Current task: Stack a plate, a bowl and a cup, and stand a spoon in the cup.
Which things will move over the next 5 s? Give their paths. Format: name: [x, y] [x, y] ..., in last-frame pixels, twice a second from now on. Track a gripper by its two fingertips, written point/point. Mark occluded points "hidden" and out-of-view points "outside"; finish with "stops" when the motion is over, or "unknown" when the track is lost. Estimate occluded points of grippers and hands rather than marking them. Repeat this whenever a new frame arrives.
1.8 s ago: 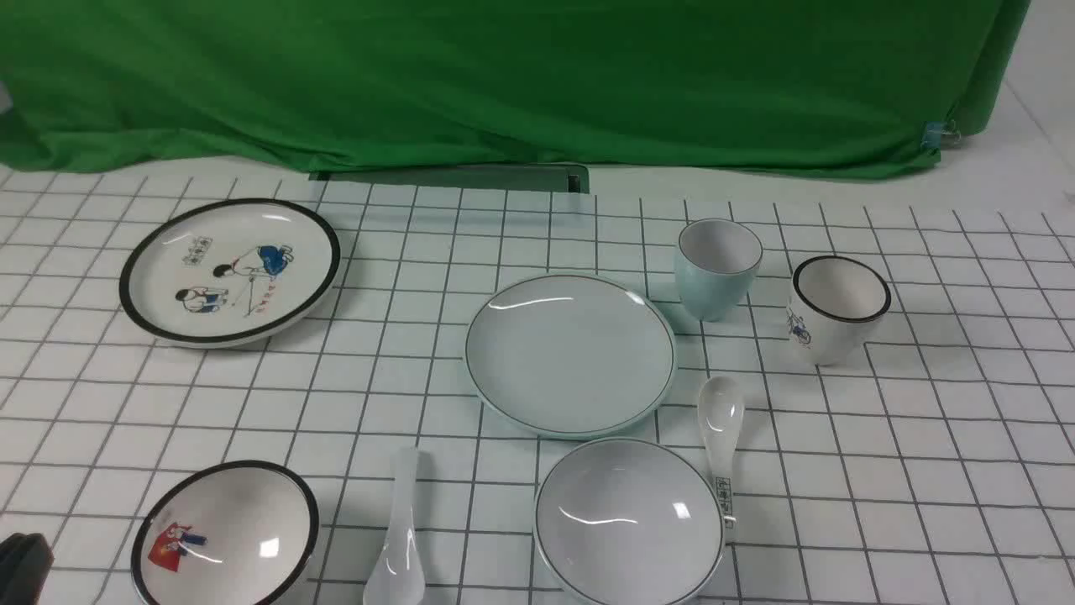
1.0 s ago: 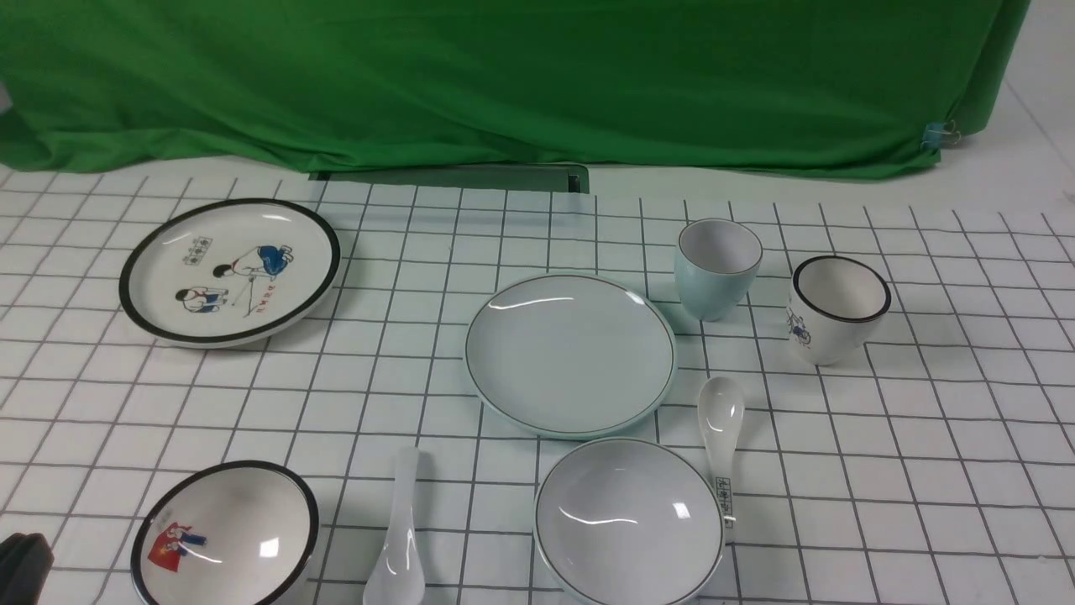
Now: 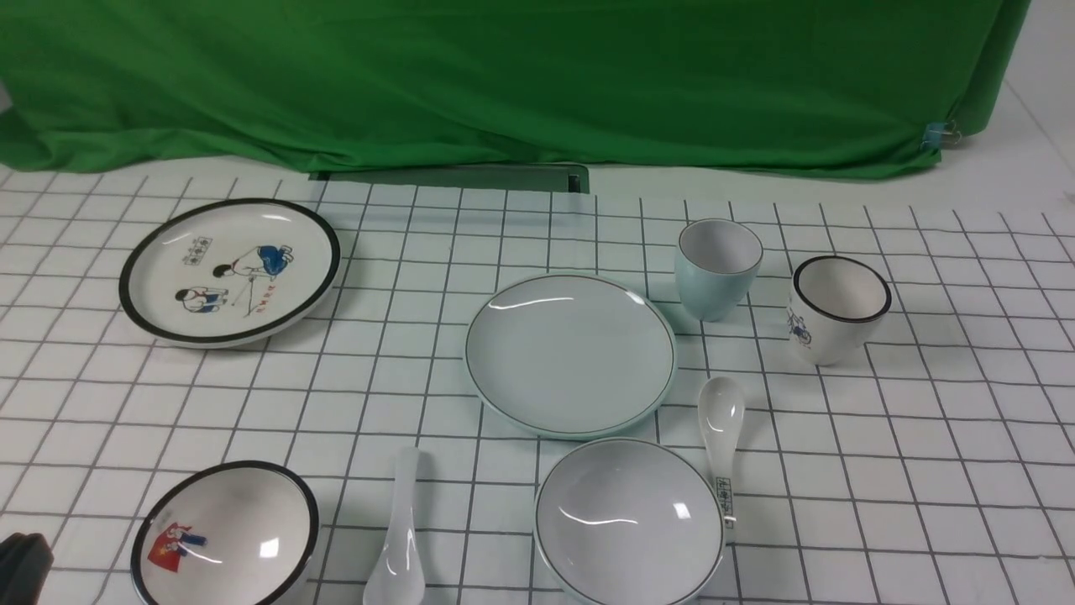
pale blue bowl: [628, 524] [628, 524] [628, 524] [628, 524] [628, 524] [628, 524] [618, 509] [602, 474] [588, 405] [574, 336] [569, 323]
robot's left gripper: [35, 550]/[36, 550] outside outside [23, 400]/[25, 400] [320, 466]/[325, 469] [353, 414]/[362, 420] [347, 398]/[357, 405] [339, 395]/[349, 404] stops
robot's right gripper: outside outside outside outside [910, 436]/[912, 434] [714, 477]/[755, 436] [643, 511]/[677, 480] [636, 376]/[643, 370] [617, 296]/[624, 293] [607, 298]/[635, 284] [745, 198]/[805, 166]

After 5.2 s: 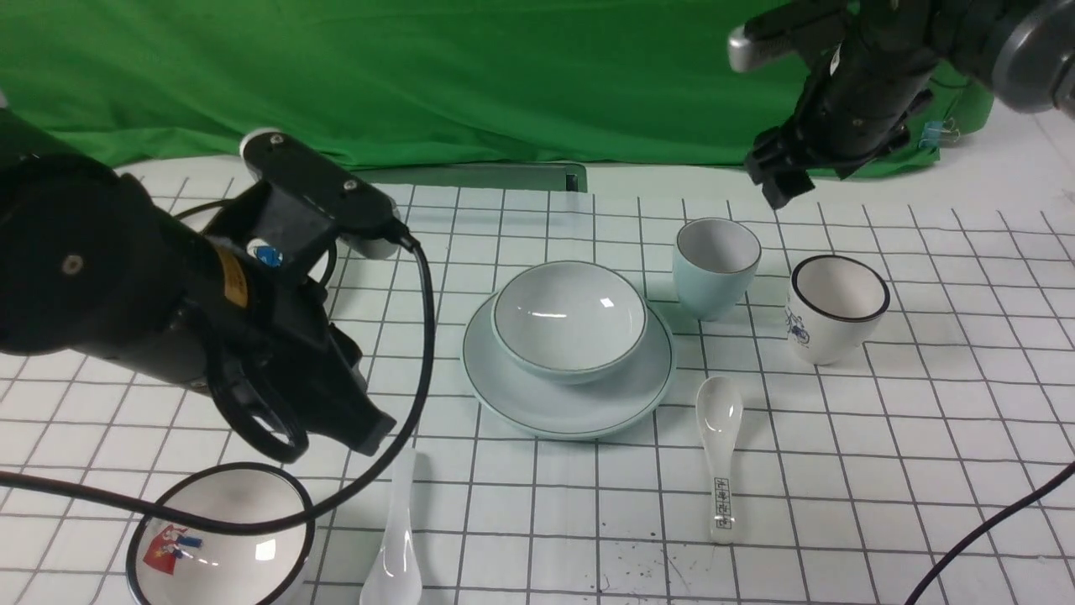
pale blue cup: [717, 269] [717, 269] [649, 283] [580, 298] stops
plain white spoon: [396, 538] [396, 538] [396, 538] [396, 538] [396, 538] [396, 538] [401, 492] [406, 435] [412, 378] [512, 189] [556, 198]
robot's left gripper: [338, 385]/[350, 395] [341, 382]/[353, 391] [290, 351]/[304, 358] [228, 347]/[246, 354] [236, 356]/[272, 368] [356, 466]/[412, 494] [399, 476]/[452, 490] [403, 493]/[434, 502] [452, 304]/[468, 308] [535, 96]/[551, 97] [606, 160]/[621, 164]
robot's right gripper: [769, 202]/[828, 174] [709, 267]/[758, 247] [704, 190]/[712, 187] [577, 277]/[584, 273] [579, 292]/[611, 273] [659, 106]/[716, 68] [811, 109]/[877, 56] [814, 111]/[878, 55] [816, 109]/[880, 51] [886, 45]/outside [894, 37]/outside

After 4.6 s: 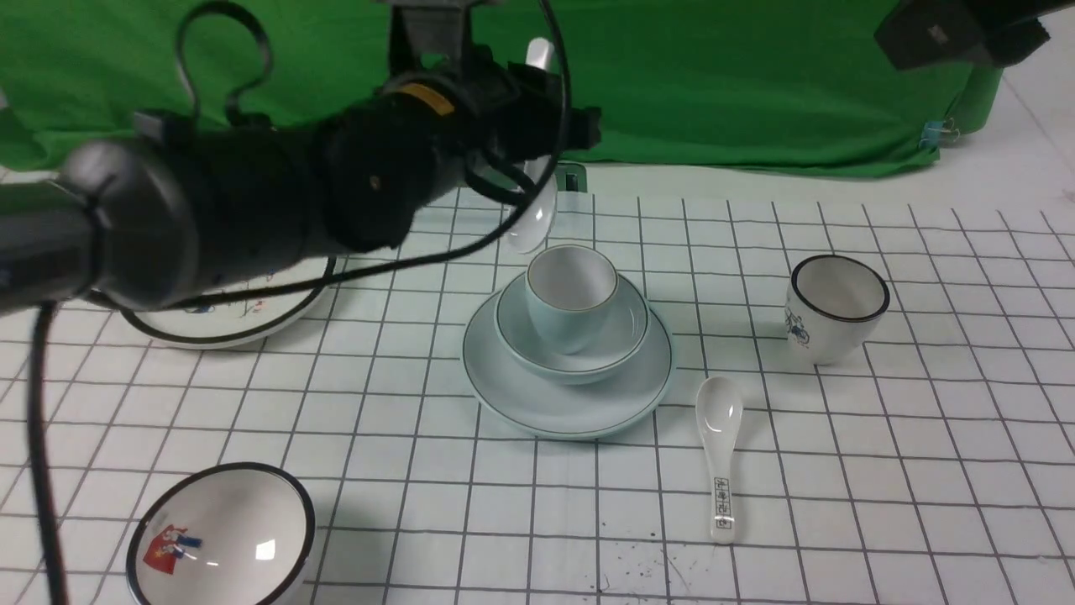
plain white spoon: [532, 151] [561, 209] [584, 256] stops
robot's left gripper: [547, 96]/[564, 98] [608, 168]/[623, 173] [575, 176]/[626, 192] [278, 127]/[279, 127] [98, 349]/[98, 349] [13, 420]/[13, 420] stops
robot's right gripper: [894, 39]/outside [895, 37]/outside [895, 37]/outside [894, 51]/outside [889, 222]/[938, 175] [1020, 55]/[1025, 51] outside outside outside outside outside

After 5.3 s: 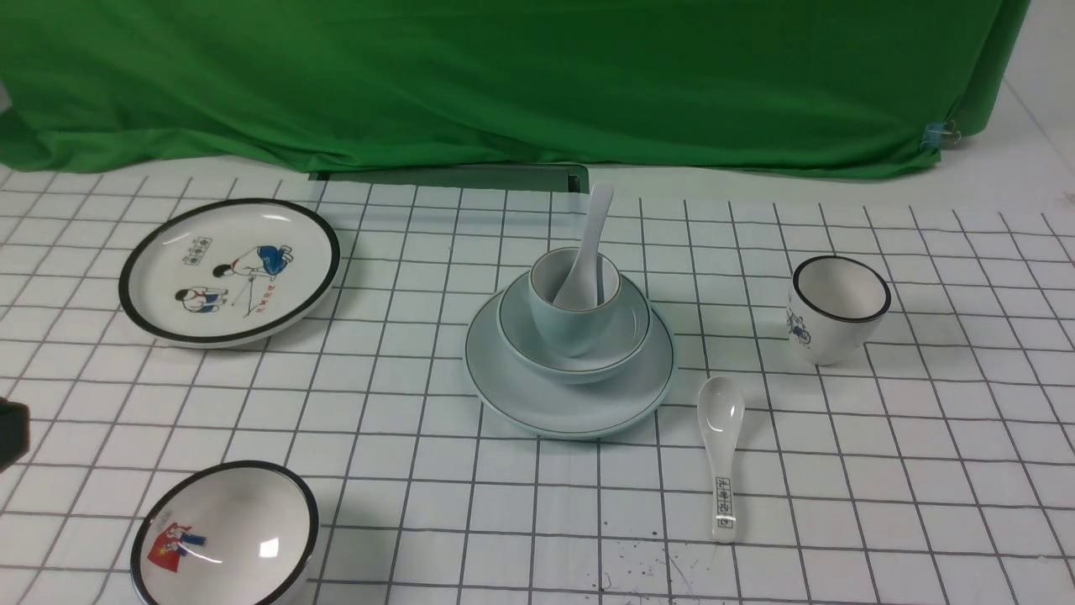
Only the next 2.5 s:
robot's left gripper: [10, 420]/[12, 421] [11, 419]/[13, 419] outside [32, 549]/[34, 549] [30, 546]/[31, 546] [18, 546]/[20, 546]

